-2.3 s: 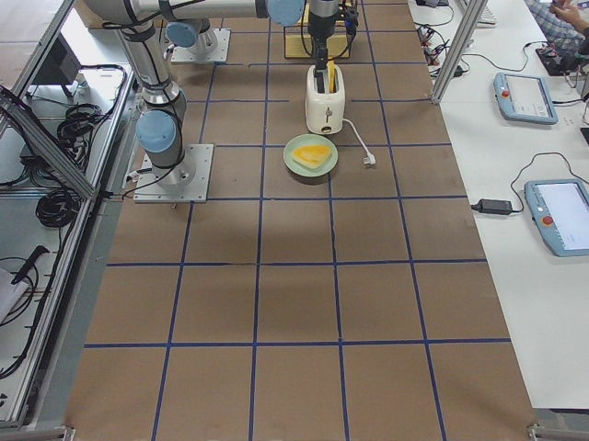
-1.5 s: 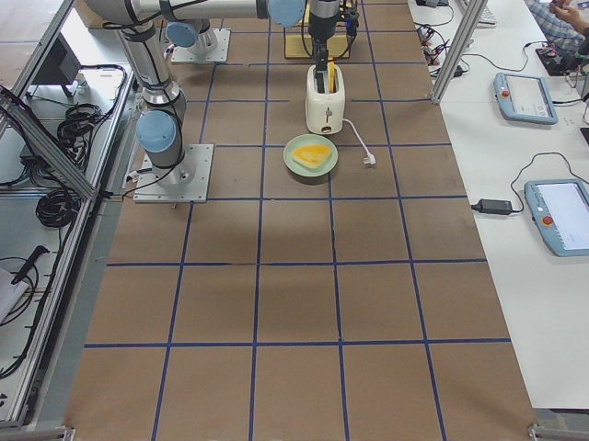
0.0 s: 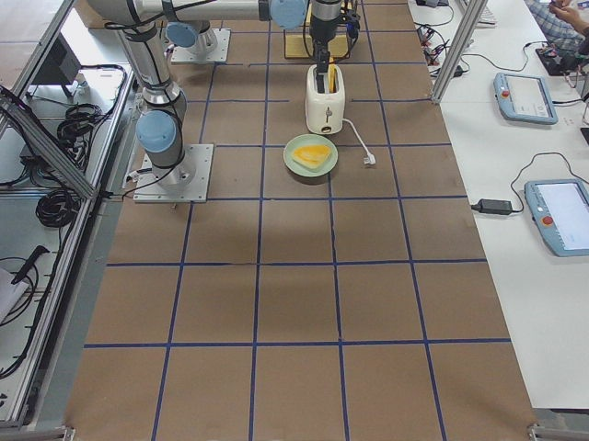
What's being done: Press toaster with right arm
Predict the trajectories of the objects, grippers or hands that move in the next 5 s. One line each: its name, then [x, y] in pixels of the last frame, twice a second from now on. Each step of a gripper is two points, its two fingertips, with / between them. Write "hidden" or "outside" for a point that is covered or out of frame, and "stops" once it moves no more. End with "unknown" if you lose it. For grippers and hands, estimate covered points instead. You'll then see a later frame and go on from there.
black robot gripper: [323, 74]/[321, 63] [334, 79]/[324, 71] [339, 84]/[324, 78] [342, 90]/[323, 84] [344, 95]/[321, 90] [345, 97]/[324, 93] [344, 100]/[326, 97] [337, 106]/[327, 105] [331, 112]/[329, 112] stops

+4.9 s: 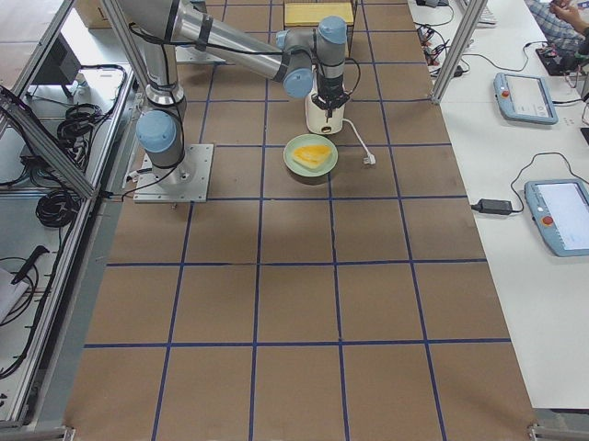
black robot gripper: [330, 116]/[328, 116] [331, 120]/[328, 120] [332, 122]/[329, 122] [332, 123]/[329, 123] [332, 124]/[329, 124] [334, 116]/[331, 116] [336, 102]/[333, 102] [338, 88]/[335, 88] [338, 79]/[335, 79] [334, 73]/[332, 72] [329, 67]/[328, 65]

